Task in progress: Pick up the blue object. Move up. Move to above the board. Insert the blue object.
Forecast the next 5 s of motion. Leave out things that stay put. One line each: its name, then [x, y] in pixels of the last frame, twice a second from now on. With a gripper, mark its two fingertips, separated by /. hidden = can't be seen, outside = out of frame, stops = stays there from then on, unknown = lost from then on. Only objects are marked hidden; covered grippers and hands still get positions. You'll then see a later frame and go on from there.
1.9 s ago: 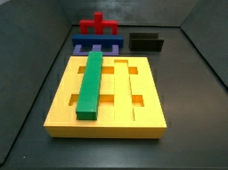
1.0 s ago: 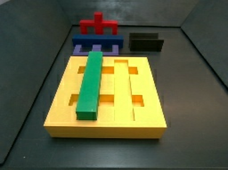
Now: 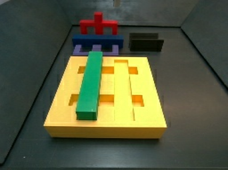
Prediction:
robot gripper: [116, 6]/[109, 0] [111, 11]/[104, 2] [106, 15]/[101, 6] [105, 21]/[100, 11] [104, 27]/[100, 17] [103, 33]/[100, 22] [98, 38]/[99, 28] [90, 43]/[93, 33] [88, 43]/[91, 33] [87, 43]/[90, 33] [86, 44]/[90, 34]

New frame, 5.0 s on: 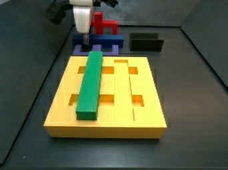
long blue block: [98, 41] [98, 41] [98, 41] [98, 41] [97, 41] [97, 40] [97, 35] [96, 28] hidden hidden hidden
robot gripper: [86, 44]/[90, 34] [85, 45]/[89, 35] [85, 45]/[89, 36] [86, 43]/[88, 38] [85, 43]/[87, 39] [85, 42]/[87, 38] [85, 37]/[86, 33] [84, 30]/[86, 26] outside outside outside

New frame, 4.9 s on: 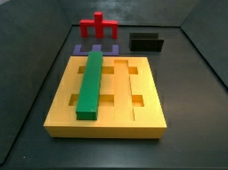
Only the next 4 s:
long blue block: hidden hidden hidden hidden hidden hidden [134, 63] [130, 77] [125, 85]
robot gripper: outside outside outside outside outside outside [121, 72]/[146, 72] [119, 85]/[142, 85] [114, 93]/[136, 93]

